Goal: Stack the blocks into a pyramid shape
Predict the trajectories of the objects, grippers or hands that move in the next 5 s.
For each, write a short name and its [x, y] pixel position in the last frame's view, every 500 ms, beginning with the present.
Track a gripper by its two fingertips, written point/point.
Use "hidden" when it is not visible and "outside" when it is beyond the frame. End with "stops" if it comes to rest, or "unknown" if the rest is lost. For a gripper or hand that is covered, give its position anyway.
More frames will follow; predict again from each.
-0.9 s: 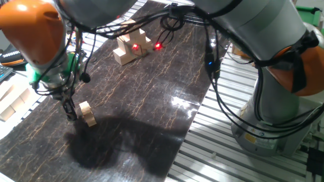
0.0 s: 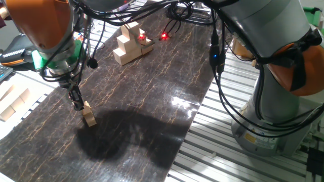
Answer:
small wooden cube: [77, 106] [81, 105] [82, 105] stops
gripper: [77, 101]/[79, 107] [80, 100]/[82, 106] [81, 100]/[84, 106] [82, 101]/[85, 107] [83, 101]/[85, 107] [83, 102]/[85, 108] [83, 102]/[86, 108] [83, 101]/[86, 108] [82, 100]/[86, 108] [82, 93]/[88, 102] [89, 87]/[91, 89]

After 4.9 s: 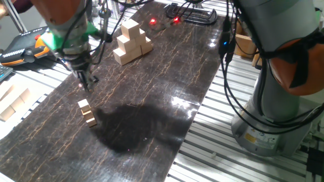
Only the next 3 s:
gripper: [87, 89]/[89, 92] [94, 83]/[94, 83] [95, 79]/[95, 79] [102, 78]/[102, 78] [102, 78]/[102, 78] [103, 78]/[103, 78] [106, 72]/[106, 72]

